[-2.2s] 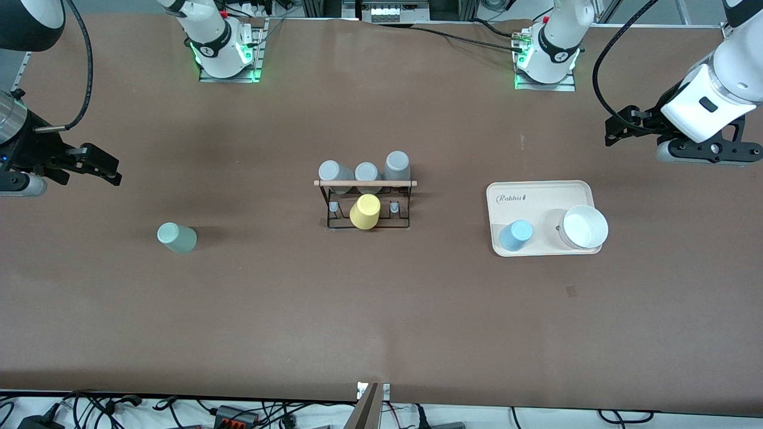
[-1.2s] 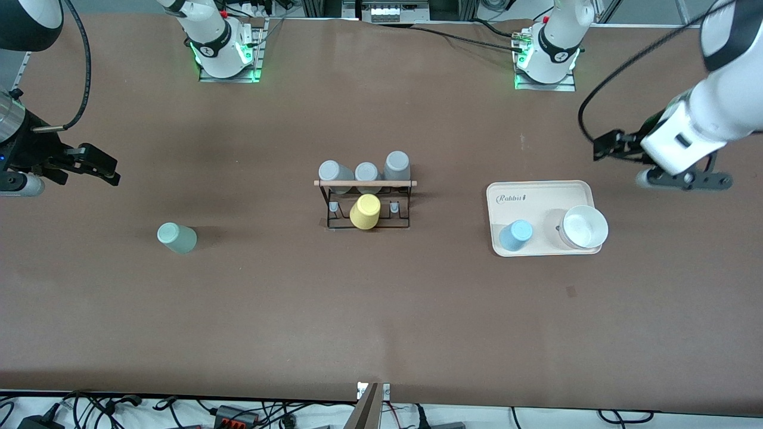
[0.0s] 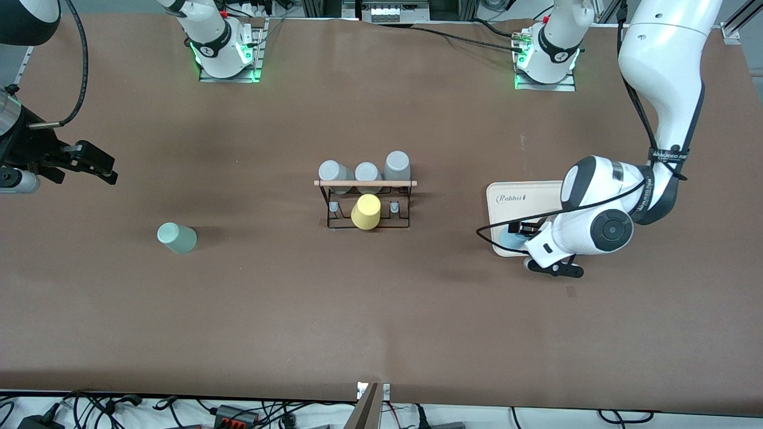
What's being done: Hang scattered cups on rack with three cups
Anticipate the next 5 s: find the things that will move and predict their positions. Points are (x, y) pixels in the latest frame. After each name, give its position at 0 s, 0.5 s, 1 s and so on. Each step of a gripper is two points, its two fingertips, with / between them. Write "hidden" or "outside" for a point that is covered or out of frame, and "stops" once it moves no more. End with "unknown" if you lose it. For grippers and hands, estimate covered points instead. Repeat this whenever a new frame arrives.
light blue cup: (515, 235) (512, 238) (509, 240) (507, 243) (481, 232) (430, 208) (406, 211) (401, 214) stops
pale green cup: (176, 237) (176, 237) (176, 237) (176, 237) (176, 237) (176, 237) (176, 237) (176, 237) (176, 238) (174, 241) (198, 239)
robot's left gripper: (514, 230)/(547, 234) (505, 227)/(537, 231) (506, 229)/(528, 231) (508, 232)/(530, 235) (478, 222)/(501, 222) (423, 205)/(445, 196) (399, 211)/(419, 200) (395, 211)/(417, 202) (390, 206)/(411, 198) stops
robot's right gripper: (64, 179)/(112, 180) (60, 176)/(110, 177) (60, 174)/(109, 175) (68, 173)/(116, 174) (74, 175)/(121, 176) (102, 208)/(141, 208) (140, 236)/(173, 236) (152, 234)/(184, 233) (155, 232)/(184, 232) stops

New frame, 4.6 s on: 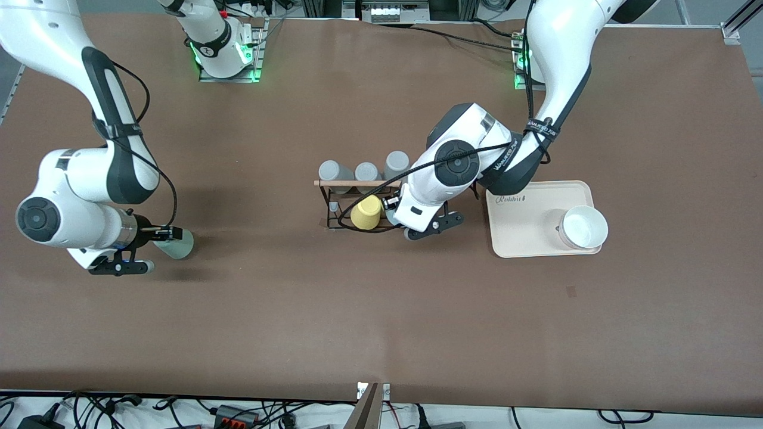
pale green cup: (174, 242) (206, 238) (239, 234) (292, 220) (328, 214) (335, 215) stops
robot's left gripper: (391, 206)/(413, 198) (391, 209)/(417, 200) (459, 221)/(493, 205) (575, 167)/(619, 160) (563, 144)/(607, 139) (579, 135)/(625, 133) (582, 137)/(629, 135) (585, 137)/(631, 135) (588, 138)/(634, 136) (590, 140)/(636, 137) (603, 145)/(647, 142)
robot's right gripper: (155, 236)/(177, 236) (167, 234)/(192, 232) (217, 226)/(242, 224) (275, 209)/(301, 209) (313, 199)/(338, 201) (318, 201)/(342, 203) (319, 204)/(343, 206) (271, 223)/(310, 230) (147, 210)/(192, 222) (58, 184)/(105, 193) (60, 166)/(105, 172)

